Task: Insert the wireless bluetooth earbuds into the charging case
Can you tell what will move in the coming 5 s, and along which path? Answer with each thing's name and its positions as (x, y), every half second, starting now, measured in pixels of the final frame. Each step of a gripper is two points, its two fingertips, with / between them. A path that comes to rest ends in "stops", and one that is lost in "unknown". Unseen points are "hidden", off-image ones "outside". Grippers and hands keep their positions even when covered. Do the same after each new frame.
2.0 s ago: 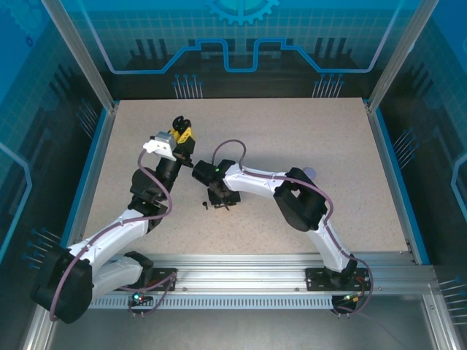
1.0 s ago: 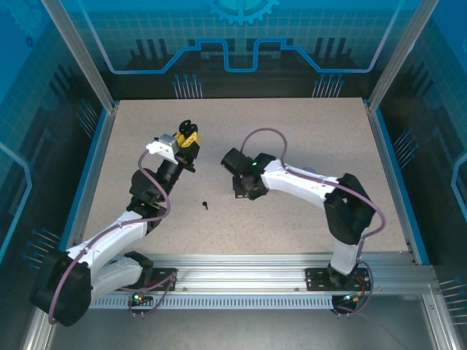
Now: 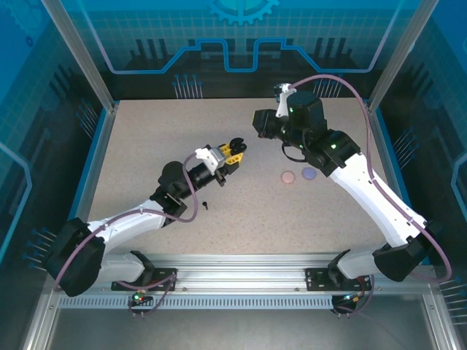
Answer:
black charging case: (236, 147) (237, 144) (238, 143) (237, 143) (237, 143) (240, 145) (244, 146) (247, 147) stops
robot's left gripper: (238, 148)/(241, 153) (239, 145)/(242, 149) (239, 145)/(243, 150) (239, 145)/(243, 149) (239, 145)/(242, 149) (240, 147)/(244, 152) (244, 149)/(248, 154) (250, 149)/(253, 154) stops
robot's right gripper: (256, 116)/(258, 116) (247, 132)/(249, 131) (243, 133)/(245, 132) (241, 136)/(243, 136) (242, 136)/(243, 136) (247, 136)/(248, 136) (257, 136)/(258, 136) (257, 139)/(257, 138) (258, 141)/(259, 140) (255, 141)/(255, 141) (255, 142)/(255, 142)

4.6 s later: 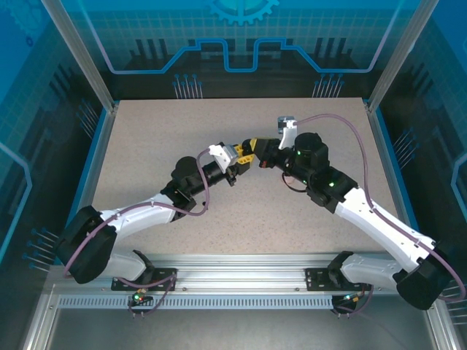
black charging case: (248, 147) (249, 148) (249, 148) (249, 148) (248, 146) (248, 150) (247, 161) (242, 179) (238, 194) hidden hidden
black earbud: hidden hidden hidden hidden hidden (252, 153) (251, 162) (247, 180) (245, 196) (251, 196) (254, 195)
robot's left gripper: (250, 150)/(253, 155) (249, 151)/(253, 155) (250, 151)/(253, 155) (250, 150)/(253, 155) (249, 147)/(253, 152) (249, 151)/(252, 156) (248, 161)/(251, 165) (242, 181)/(245, 184) (239, 199)/(242, 202) (236, 203)/(240, 206) (229, 172)/(233, 175)
robot's right gripper: (255, 141)/(255, 141) (255, 142)/(255, 142) (256, 144)/(256, 144) (252, 146)/(253, 146) (255, 140)/(260, 140) (254, 153)/(267, 148) (254, 161)/(264, 154) (269, 171)/(280, 169) (272, 180)/(284, 180) (272, 181)/(283, 181) (264, 189)/(275, 191)

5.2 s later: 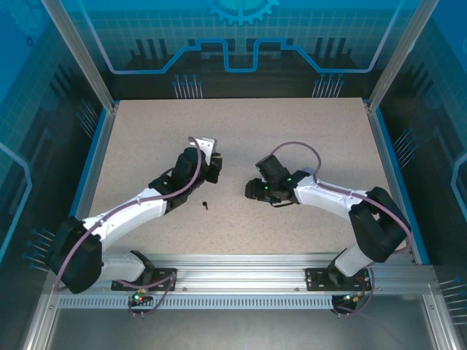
black charging case: hidden hidden (162, 130) (154, 129) (155, 129) (165, 130) (206, 144) (242, 155) (251, 155) stops
robot's left gripper: (213, 157)/(218, 159) (202, 146)/(207, 147) (161, 131)/(165, 129) (158, 132)/(163, 130) (159, 131)/(164, 130) (162, 132)/(166, 130) (195, 141)/(199, 141) (243, 159)/(245, 163) (255, 157)/(257, 162) stops
robot's right gripper: (249, 192)/(261, 194) (227, 196)/(238, 197) (202, 206)/(212, 202) (201, 206)/(210, 202) (202, 205)/(208, 202) (210, 204)/(212, 203) (239, 163)/(242, 163) (257, 136)/(260, 135) (258, 147)/(260, 146) stops

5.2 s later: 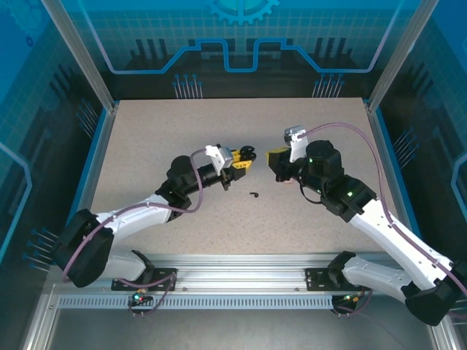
black charging case: (247, 154) (237, 150) (234, 148) (234, 148) (234, 148) (234, 148) (234, 148) (238, 152) (245, 157) (251, 155) (254, 153)
robot's left gripper: (247, 156)/(250, 161) (236, 151)/(239, 155) (235, 150)/(238, 155) (235, 150)/(238, 155) (235, 151)/(238, 155) (235, 151)/(238, 155) (235, 151)/(238, 155) (236, 156)/(239, 161) (249, 159)/(252, 164) (256, 155)/(258, 161) (256, 155)/(258, 160)
robot's right gripper: (270, 153)/(271, 152) (266, 206)/(267, 205) (264, 218)/(267, 217) (260, 216)/(267, 214) (262, 218)/(269, 216) (263, 219)/(268, 217) (264, 218)/(266, 217) (267, 192)/(268, 191) (269, 138)/(271, 137) (257, 140)/(258, 140) (257, 148)/(258, 147)

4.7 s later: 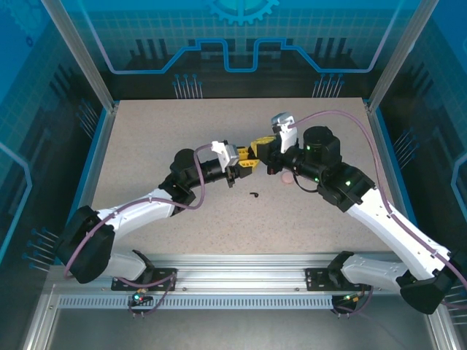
black charging case: (253, 154) (254, 153) (255, 153) (254, 152) (254, 150) (250, 151) (238, 144) (233, 141) stops
black earbud: hidden hidden hidden hidden hidden (253, 153) (241, 147) (236, 143) stops
robot's left gripper: (256, 155)/(258, 160) (256, 155)/(258, 160) (256, 155)/(258, 161) (256, 156)/(259, 161) (256, 155)/(258, 160) (251, 154)/(253, 159) (236, 145)/(239, 149) stops
robot's right gripper: (256, 143)/(257, 143) (257, 148)/(258, 148) (255, 148)/(256, 148) (256, 153)/(257, 153) (248, 157)/(257, 151) (277, 133)/(294, 130) (263, 179)/(277, 179) (241, 200)/(254, 200) (241, 200)/(254, 201) (244, 195)/(256, 196) (244, 192)/(256, 193)

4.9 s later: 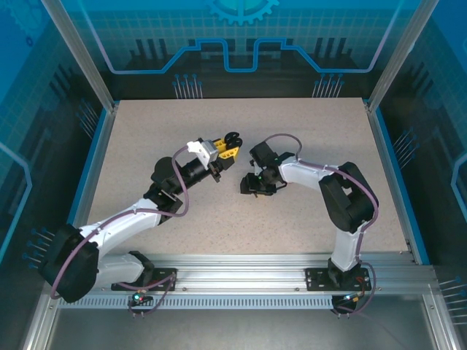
black charging case: (233, 141) (233, 141) (232, 141) (231, 140) (231, 140) (231, 140) (231, 140) (234, 142) (242, 146) (251, 149) (256, 147)
black earbud: (236, 143) (236, 143) (235, 143) (234, 142) (233, 142) (233, 142) (233, 142) (237, 144) (245, 148) (254, 152) (258, 149)
robot's left gripper: (233, 143)/(237, 147) (233, 143)/(237, 147) (232, 143)/(236, 148) (232, 143)/(235, 147) (231, 142)/(235, 147) (231, 142)/(235, 147) (231, 142)/(234, 146) (231, 142)/(234, 146) (232, 144)/(235, 148) (252, 151)/(255, 157) (257, 149)/(260, 154)
robot's right gripper: (244, 192)/(256, 193) (243, 189)/(255, 190) (248, 188)/(260, 184) (248, 194)/(256, 189) (250, 193)/(256, 189) (250, 193)/(256, 189) (252, 193)/(256, 190) (256, 193)/(257, 192) (268, 150)/(270, 149) (275, 131)/(277, 130) (266, 138)/(267, 138)

